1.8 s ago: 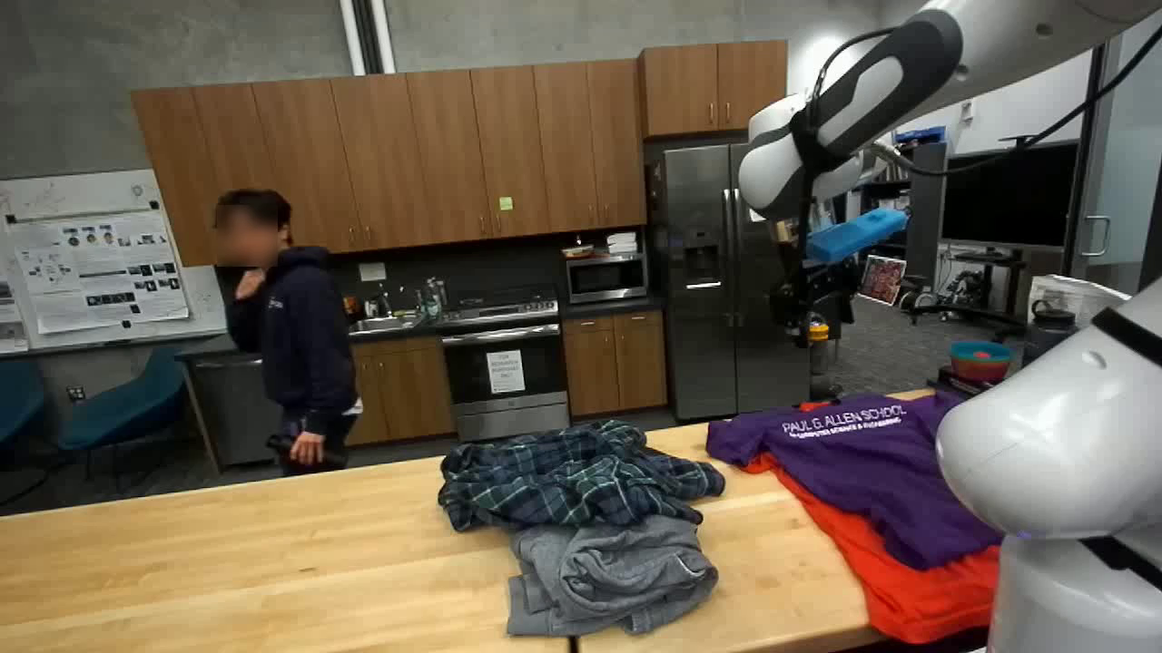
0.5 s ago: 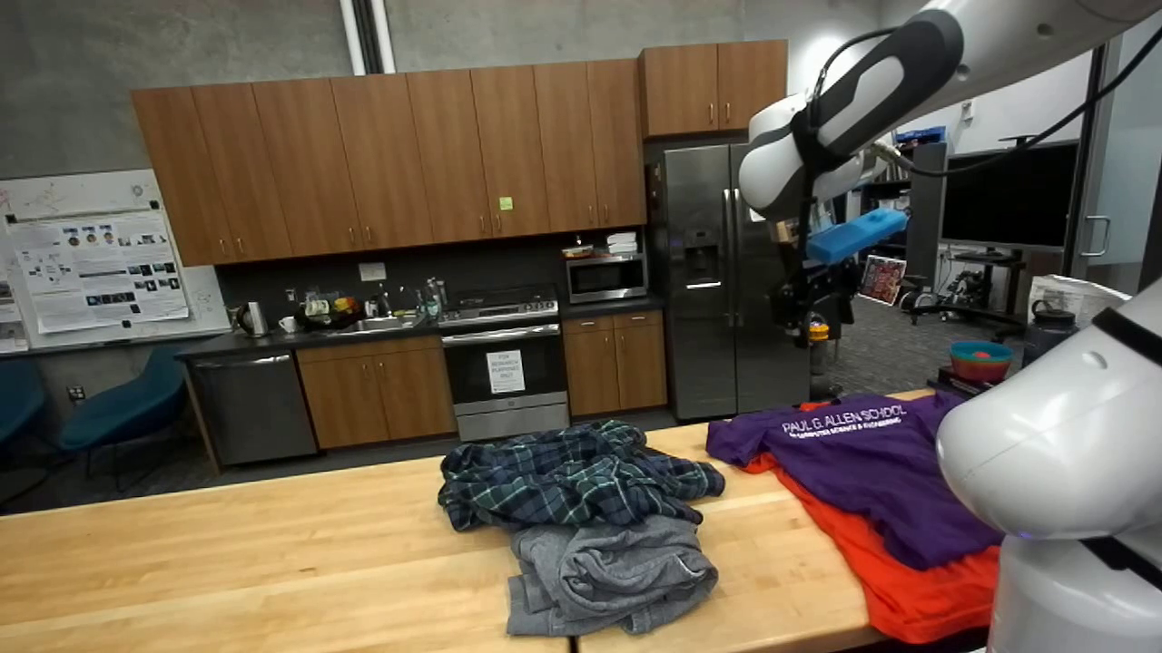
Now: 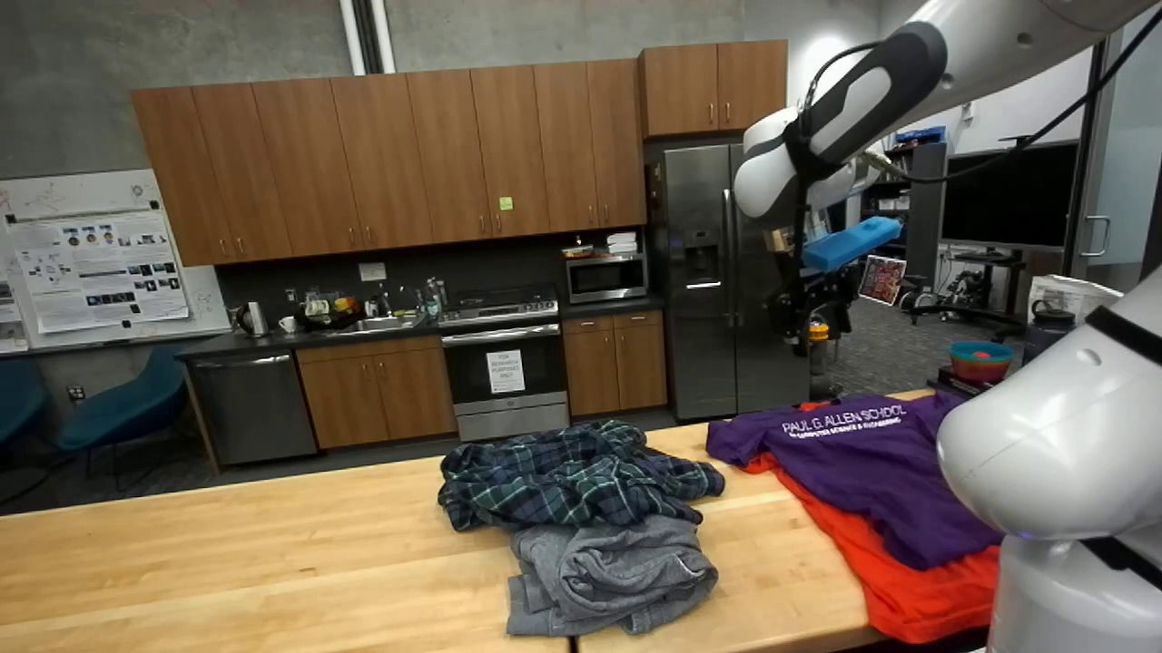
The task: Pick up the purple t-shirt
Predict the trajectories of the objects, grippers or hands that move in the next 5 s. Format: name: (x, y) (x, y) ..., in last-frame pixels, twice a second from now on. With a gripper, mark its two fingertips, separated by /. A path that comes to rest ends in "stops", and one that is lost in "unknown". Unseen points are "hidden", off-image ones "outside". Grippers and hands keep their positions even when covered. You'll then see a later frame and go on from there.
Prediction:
gripper: (844, 334)/(804, 357) (807, 347)/(768, 365) (758, 366)/(719, 376) (738, 389)/(696, 387) (720, 374)/(678, 354) (729, 354)/(683, 335) (744, 345)/(700, 330) (743, 346)/(699, 332) (744, 346)/(700, 332) (762, 362)/(716, 352) (805, 381)/(755, 371)

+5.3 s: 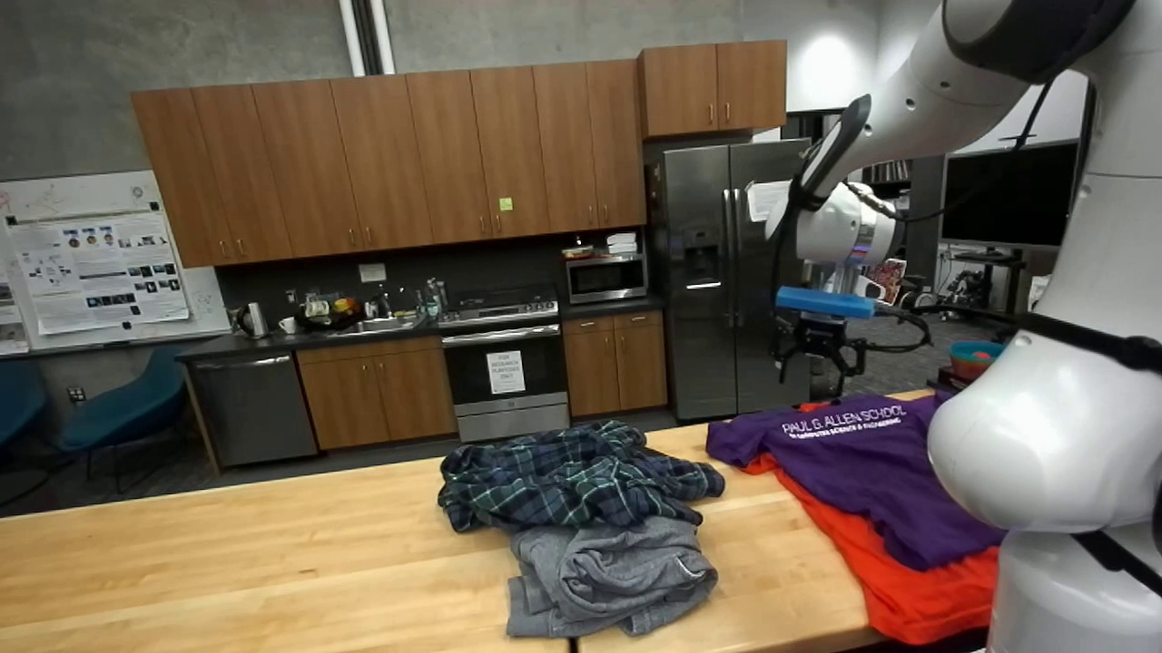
gripper: (837, 397)/(785, 385) (883, 441)/(825, 426) (907, 470)/(846, 452) (934, 485)/(872, 465) (933, 490)/(875, 466) (928, 494)/(869, 473) (945, 492)/(879, 484) (939, 474)/(874, 472) (940, 474)/(874, 472) (940, 477)/(874, 474) (964, 473)/(900, 478)

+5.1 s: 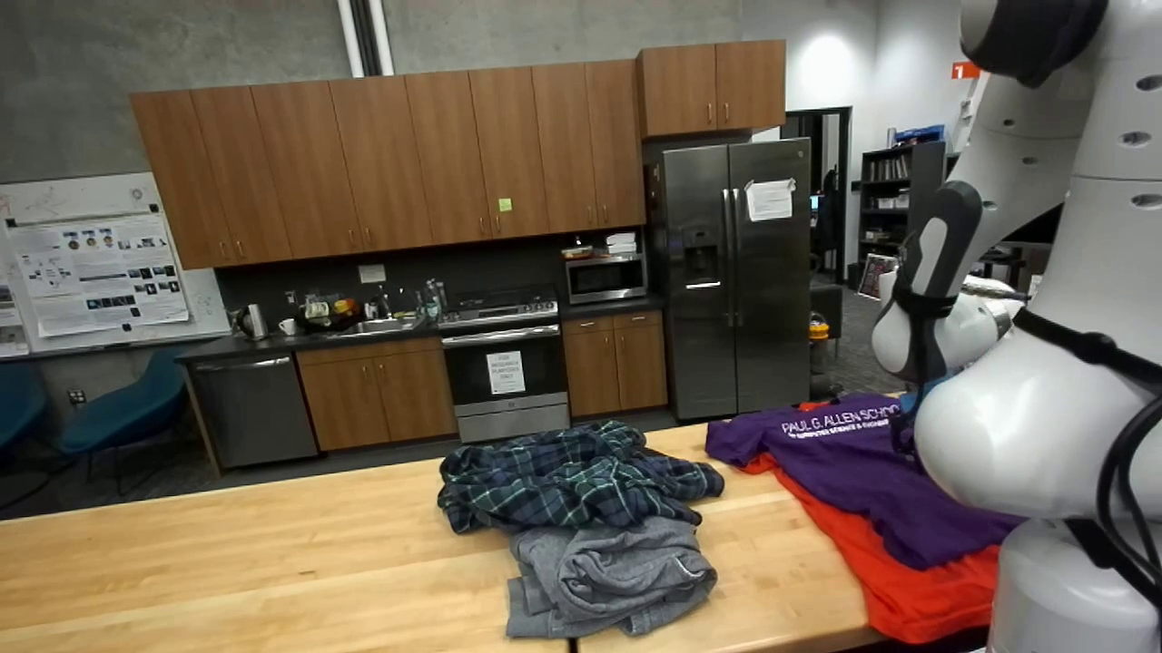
purple t-shirt: (886, 464) (886, 464) (885, 467) (880, 469) (873, 471) stops
red t-shirt: (908, 524) (908, 524) (907, 525) (901, 527) (892, 529) stops
gripper: (988, 467)/(924, 473) (1050, 470)/(986, 481) (964, 494)/(922, 519) (911, 507)/(877, 537) (889, 514)/(852, 540) (910, 526)/(865, 543) (921, 546)/(873, 564) (892, 559)/(853, 579) (869, 565)/(855, 571) (883, 554)/(880, 555) (899, 547)/(871, 555)

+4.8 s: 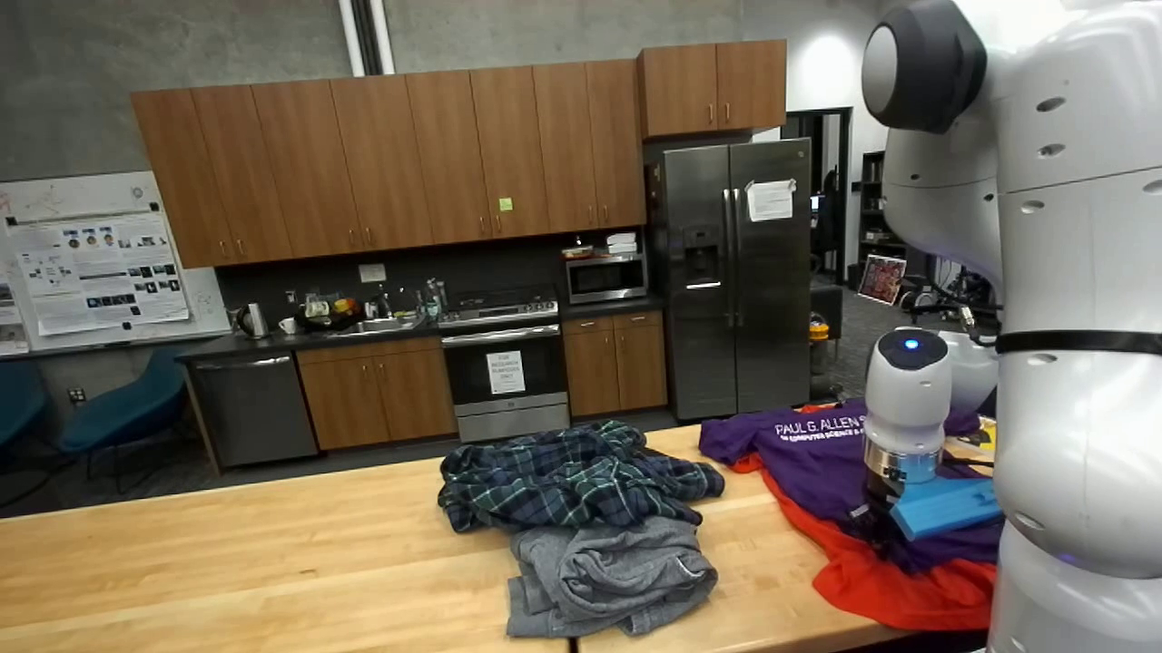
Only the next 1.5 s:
gripper: (897, 549)/(880, 554) (897, 541)/(855, 553) (770, 538)/(757, 541) (783, 535)/(763, 539)

